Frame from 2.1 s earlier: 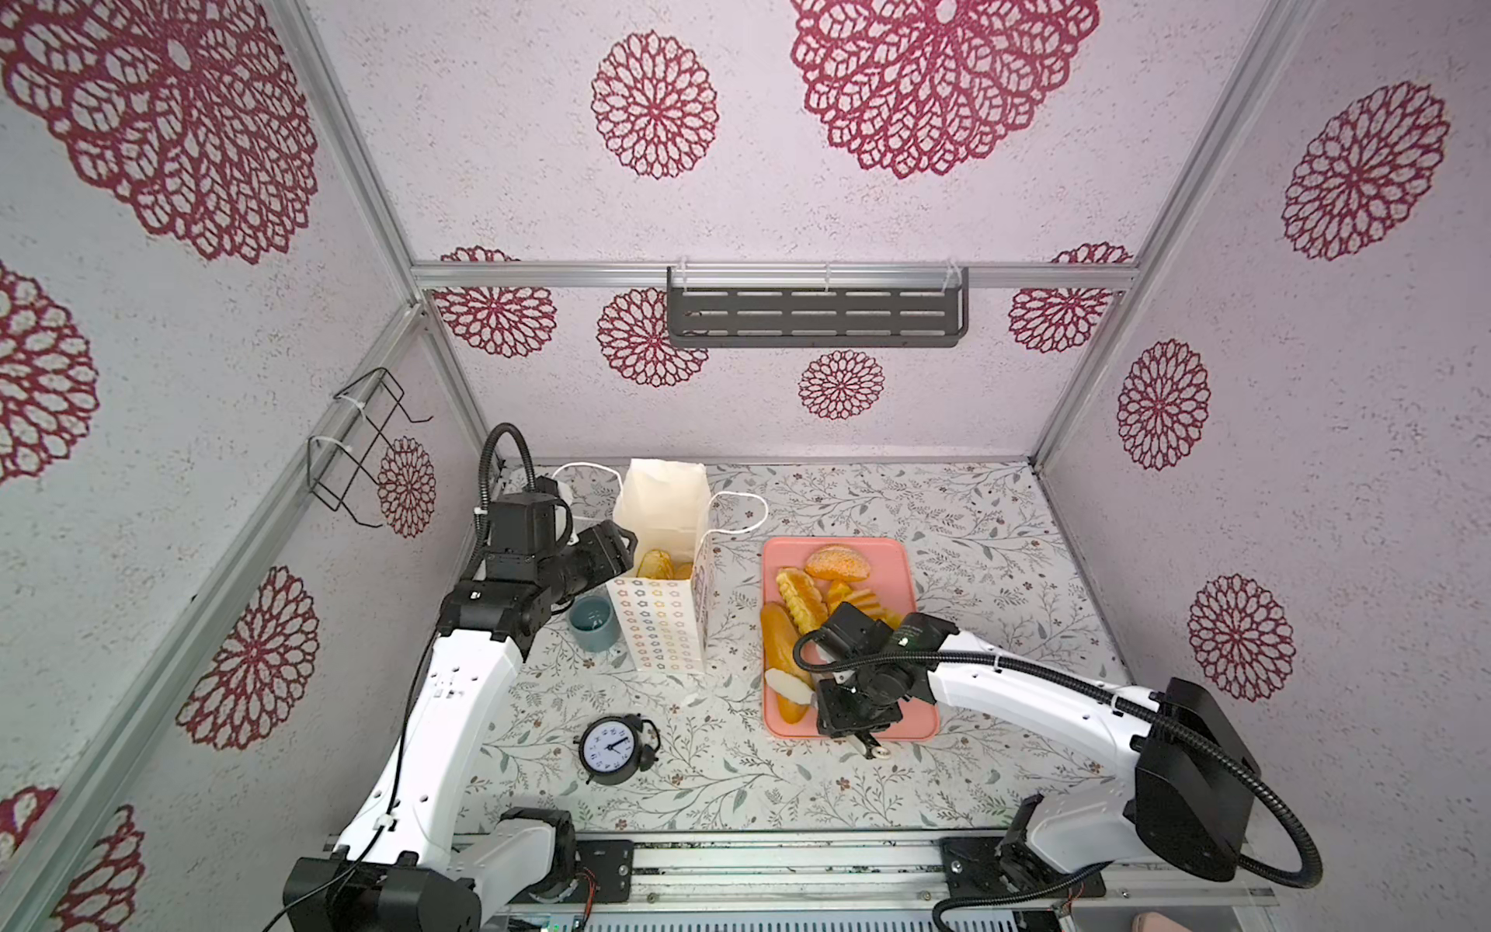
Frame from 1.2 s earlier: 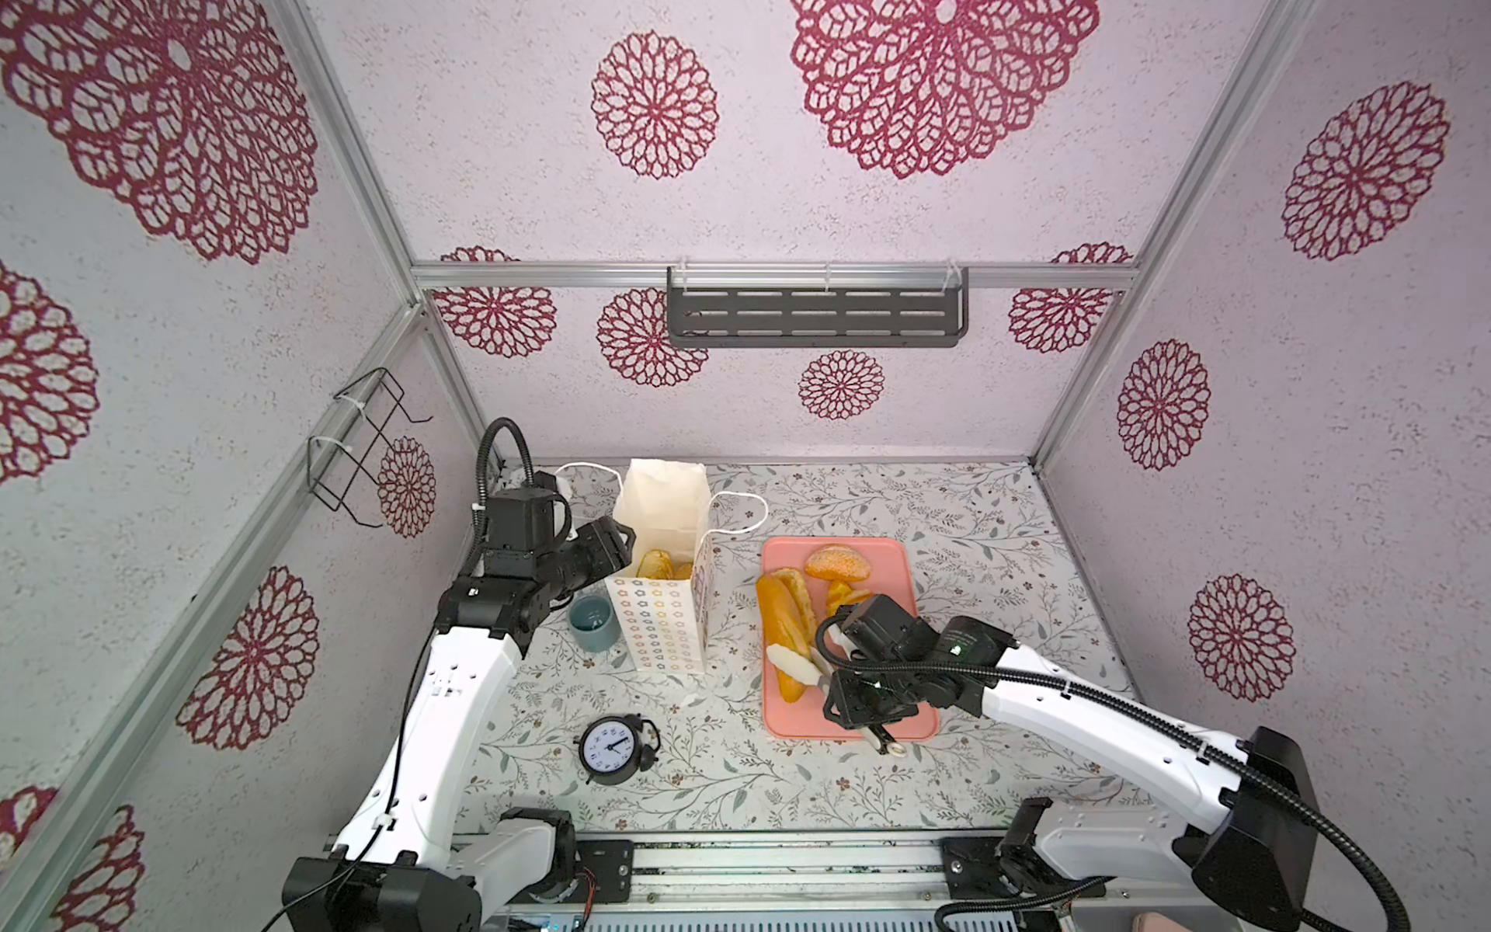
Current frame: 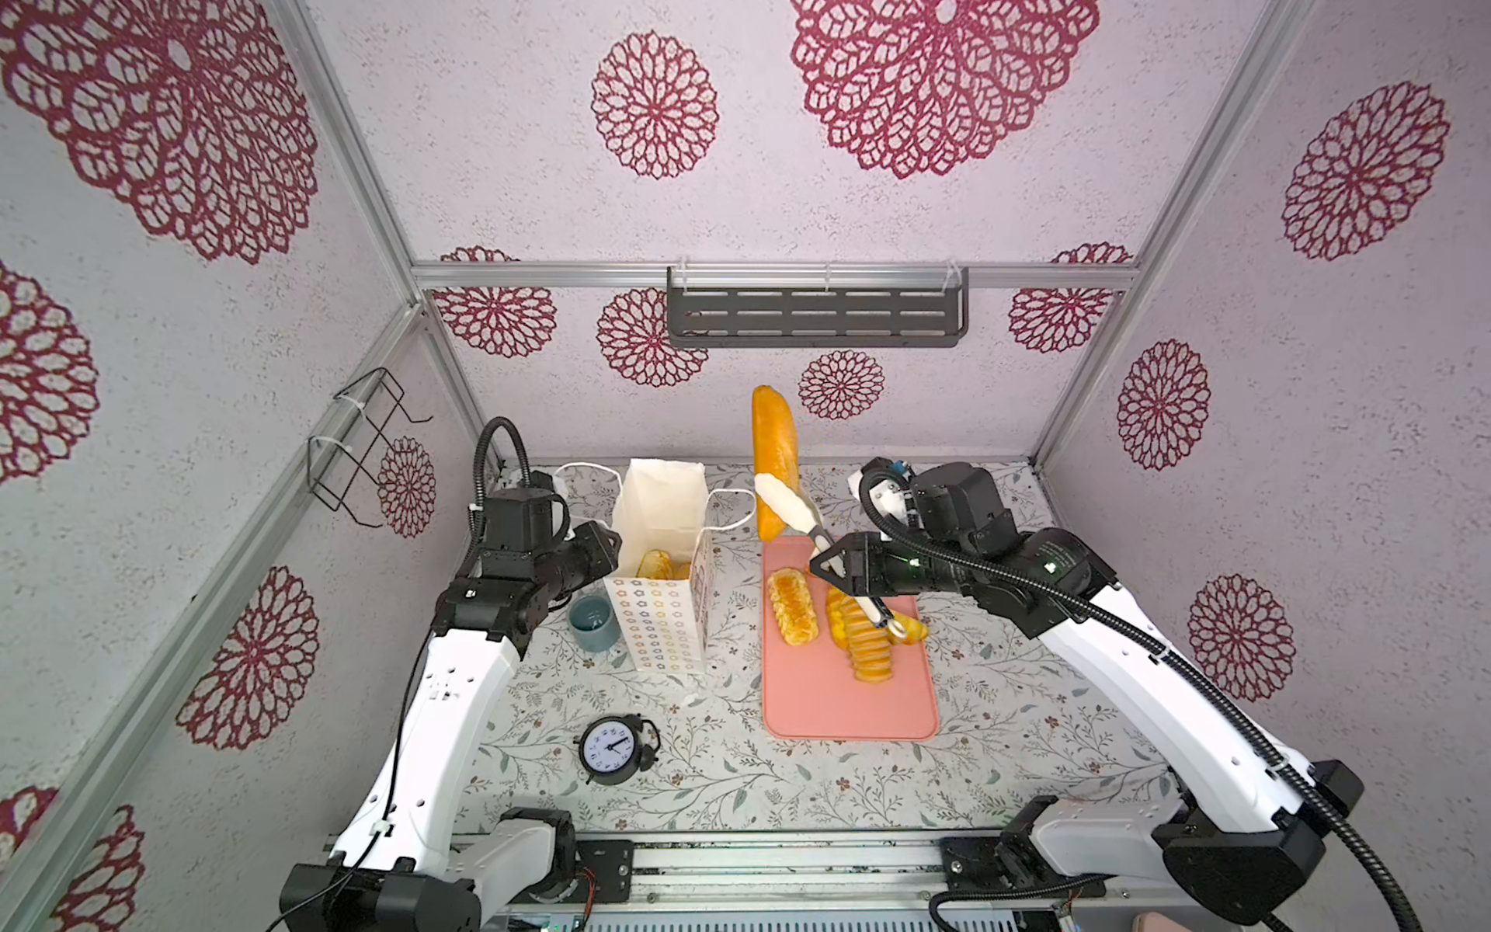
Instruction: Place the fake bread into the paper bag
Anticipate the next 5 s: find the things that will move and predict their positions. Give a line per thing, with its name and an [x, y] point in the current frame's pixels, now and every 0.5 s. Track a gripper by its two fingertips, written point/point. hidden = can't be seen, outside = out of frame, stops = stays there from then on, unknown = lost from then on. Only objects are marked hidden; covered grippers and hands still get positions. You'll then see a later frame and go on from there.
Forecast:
long baguette: [776, 464] [706, 437] [712, 390] [667, 480] [657, 507] [666, 555] [683, 566] stops
robot's right gripper: [809, 564]/[825, 565] [753, 544]/[767, 544] [756, 514]/[771, 513] [714, 572]/[730, 570] [713, 584]/[736, 580] [714, 578]/[741, 573] [767, 548]/[795, 544] [881, 636]/[910, 636] [909, 706]/[943, 705] [900, 721]/[937, 719] [891, 720]/[926, 717]

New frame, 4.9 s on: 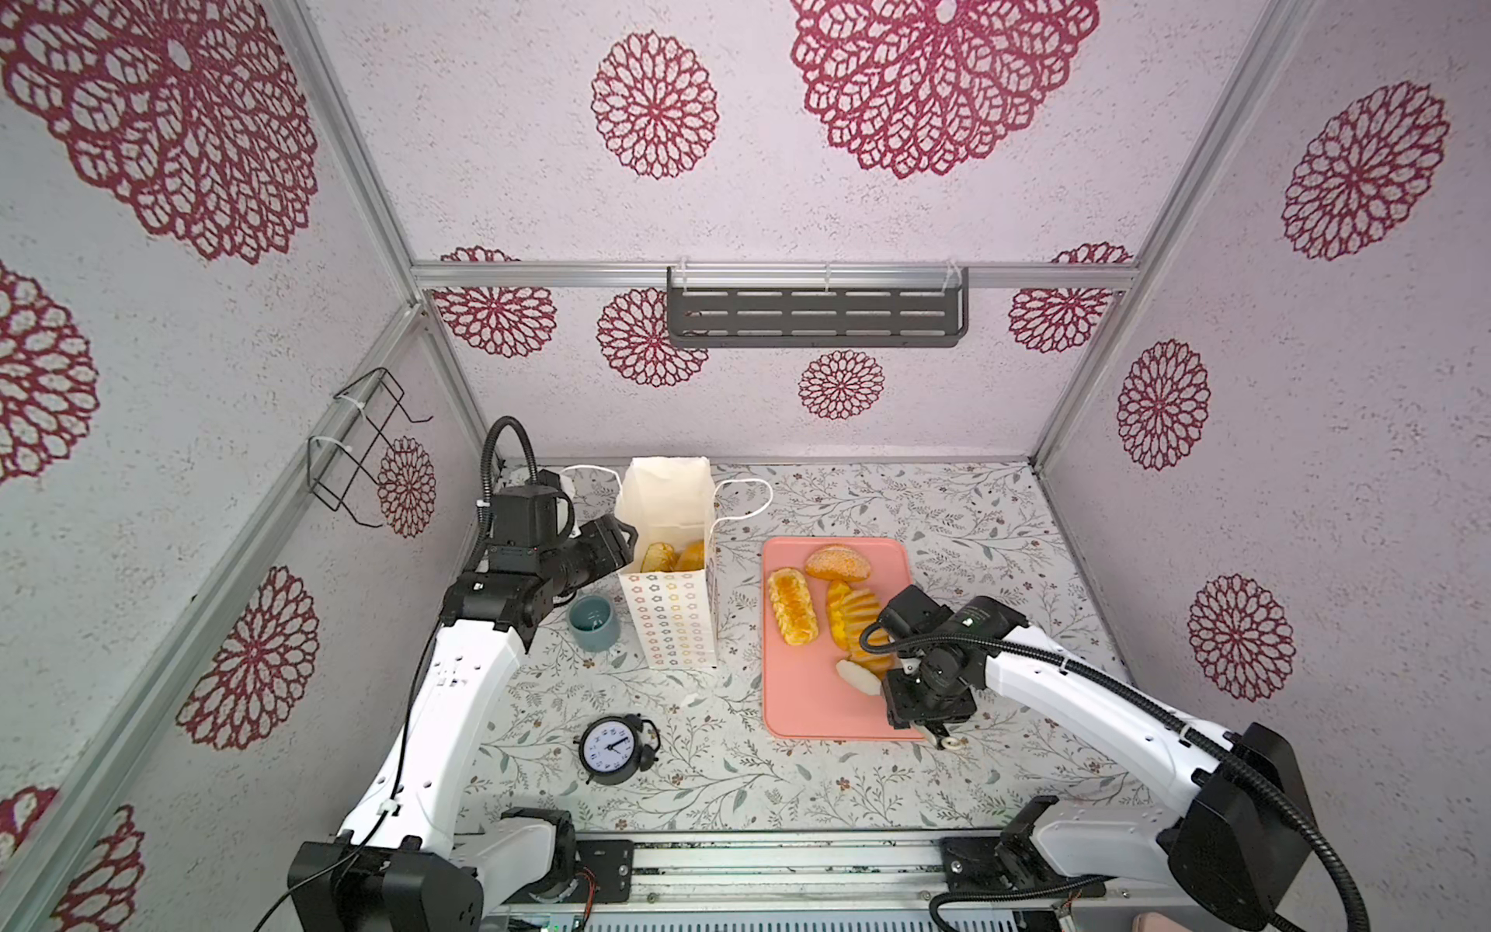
ridged striped loaf: [867, 636] [867, 634] [860, 616] [847, 580] [831, 539] [783, 458] [696, 443] [683, 481] [657, 526] [659, 555] [659, 555]
robot's right gripper: [892, 721]/[927, 717] [889, 716]/[920, 713] [890, 712]/[911, 710] [887, 706]/[906, 705] [860, 634]/[878, 633] [814, 570]/[828, 569] [737, 551]/[753, 549] [728, 572]/[746, 569] [726, 575]/[750, 570] [733, 561]/[757, 556] [870, 593]/[896, 594]

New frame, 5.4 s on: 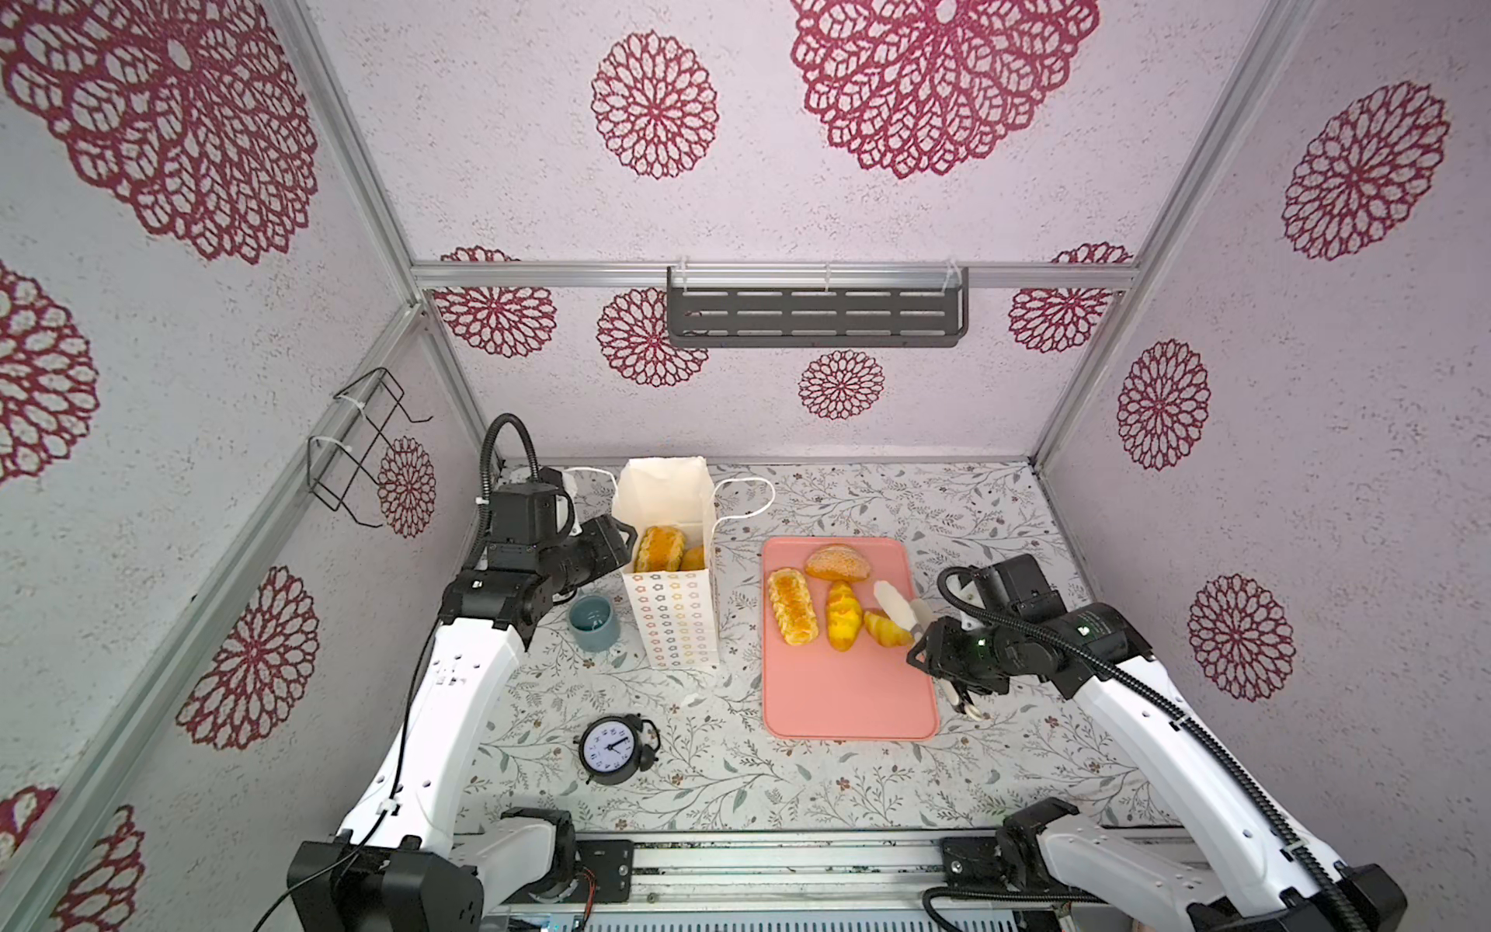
robot's right gripper: [910, 661]/[935, 672] [927, 665]/[946, 685] [920, 670]/[937, 693] [913, 664]/[930, 687] [905, 659]/[921, 682] [905, 660]/[919, 681] [908, 673]/[923, 696] [905, 684]/[921, 708] [892, 675]/[907, 697] stops

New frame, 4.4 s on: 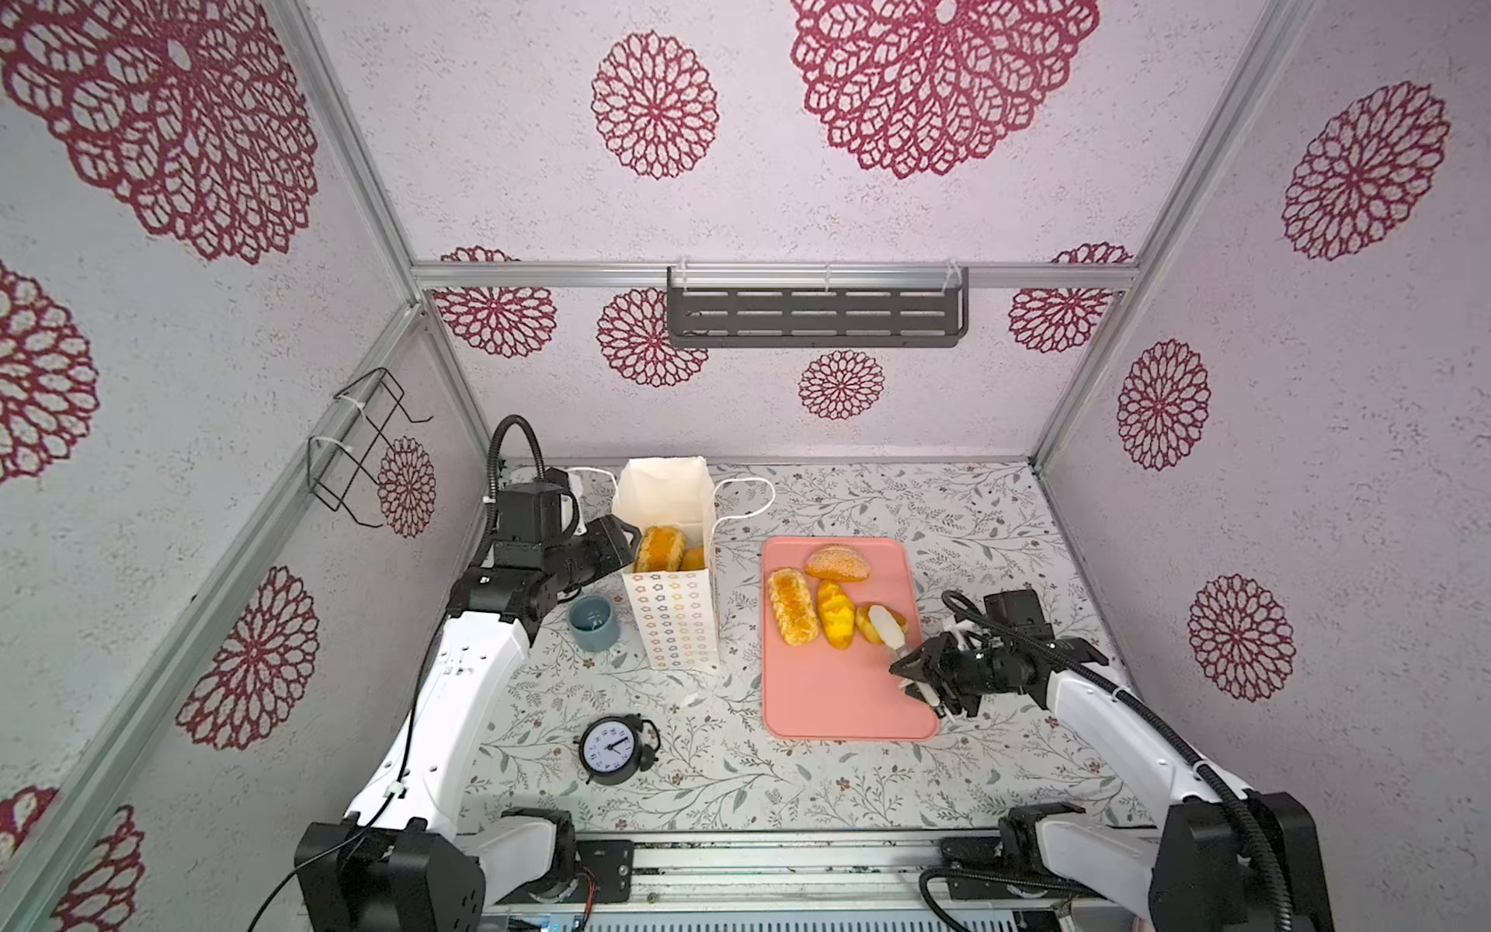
small round pastry: [878, 622] [888, 620] [911, 578] [835, 497] [690, 466] [680, 494] hidden hidden hidden hidden hidden
robot's right gripper: [891, 670]/[905, 689] [899, 675]/[909, 688] [922, 645]/[933, 654] [864, 565]/[876, 569] [742, 552]/[756, 551] [729, 569]/[750, 565] [730, 560]/[757, 555] [866, 559]/[893, 560] [865, 688]/[890, 688] [837, 710]/[866, 706] [822, 692]/[853, 686]

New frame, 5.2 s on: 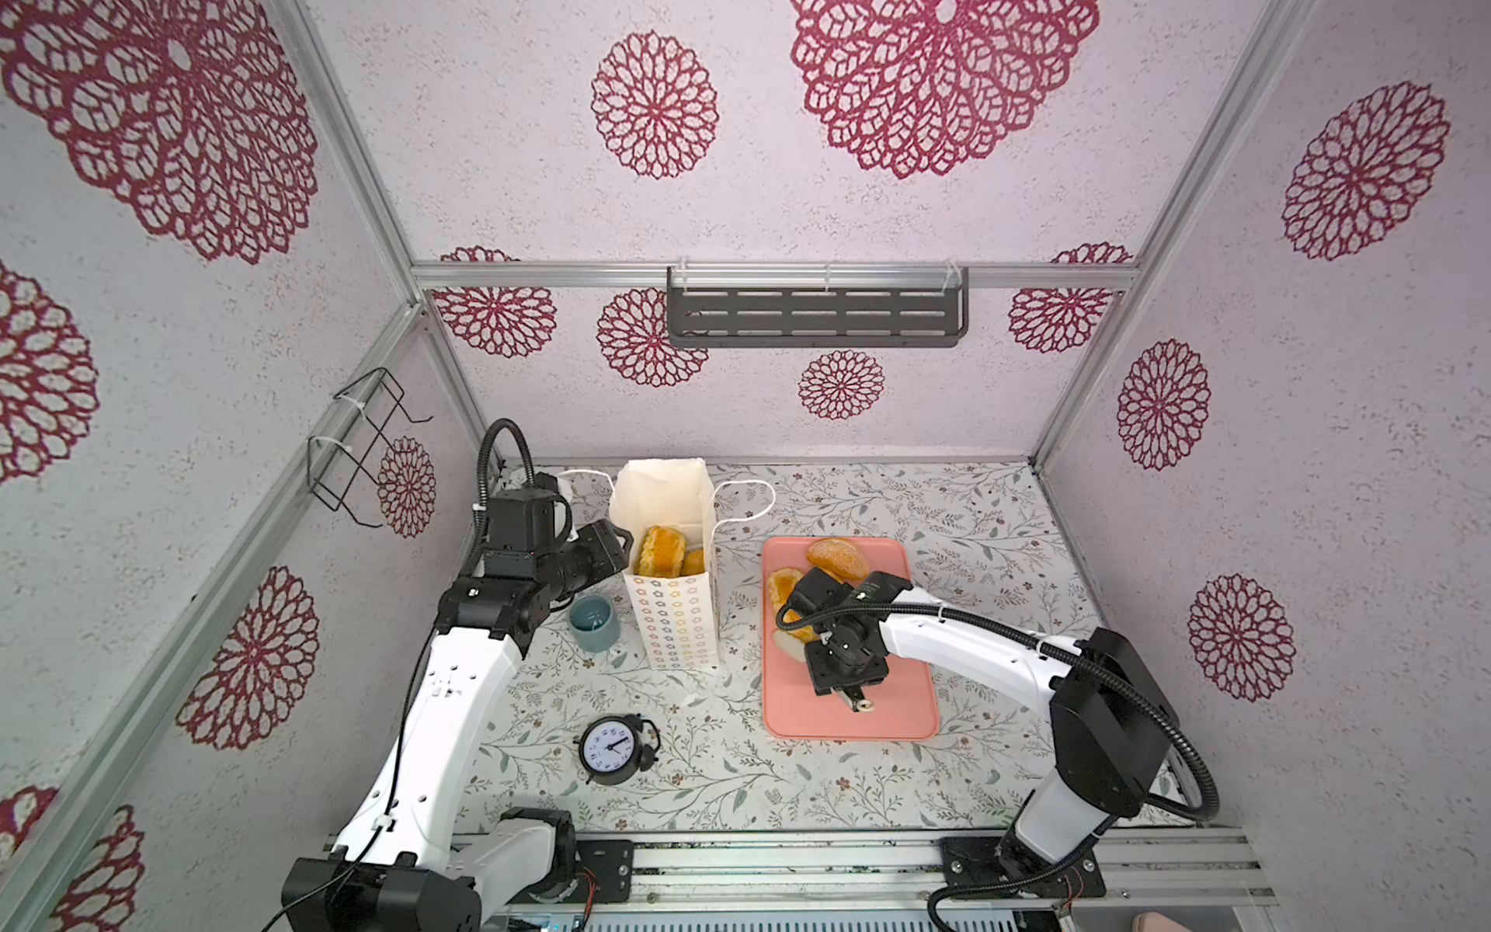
oblong sugared bread: [792, 606] [792, 603] [790, 590] [813, 557] [825, 481] [759, 432] [693, 463] [673, 485] [679, 534] [683, 564] [683, 564]
robot's right gripper: [820, 684]/[852, 678] [819, 669]/[842, 663] [826, 661]/[845, 657] [846, 637]/[864, 636] [856, 578]/[873, 578] [800, 541]/[816, 540] [736, 563]/[752, 560] [720, 576]/[744, 571] [719, 573]/[747, 567] [798, 555]/[828, 551] [884, 660]/[914, 660]

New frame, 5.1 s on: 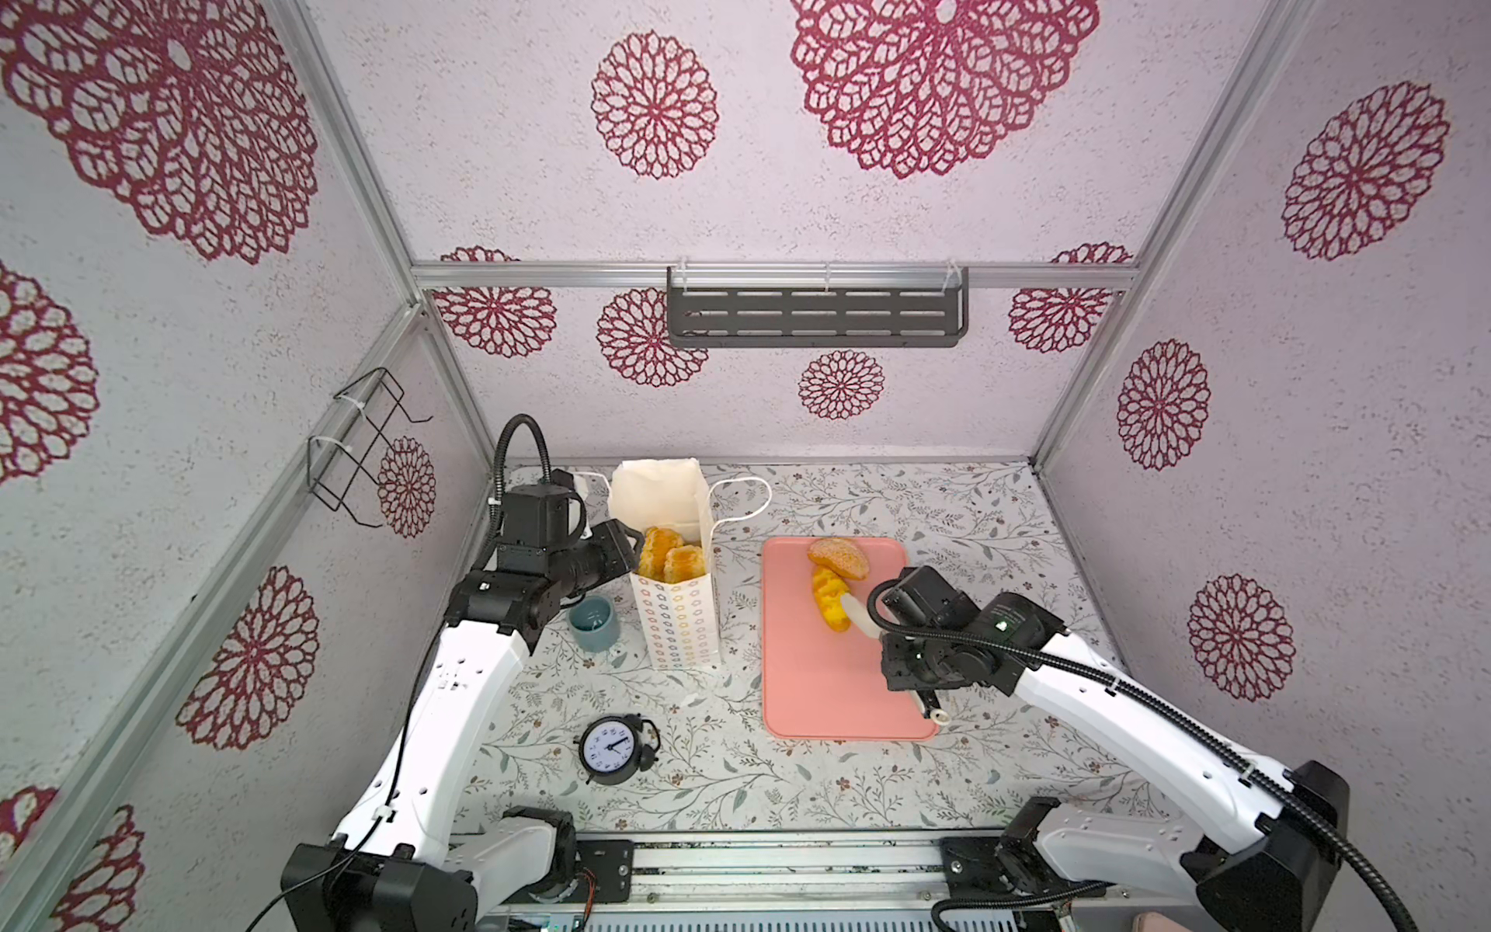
yellow croissant: [832, 599] [832, 599] [832, 599] [832, 599] [832, 598] [832, 594] [831, 582] [818, 507] [767, 467] [697, 483] [690, 494]
robot's right gripper: [884, 669]/[914, 669] [872, 675]/[902, 674] [867, 680]/[899, 677] [867, 680]/[902, 677] [858, 674]/[894, 669] [846, 654]/[878, 651] [854, 653]/[871, 651] [862, 599]/[879, 599] [795, 564]/[809, 561] [739, 571]/[754, 569] [732, 580]/[755, 576]

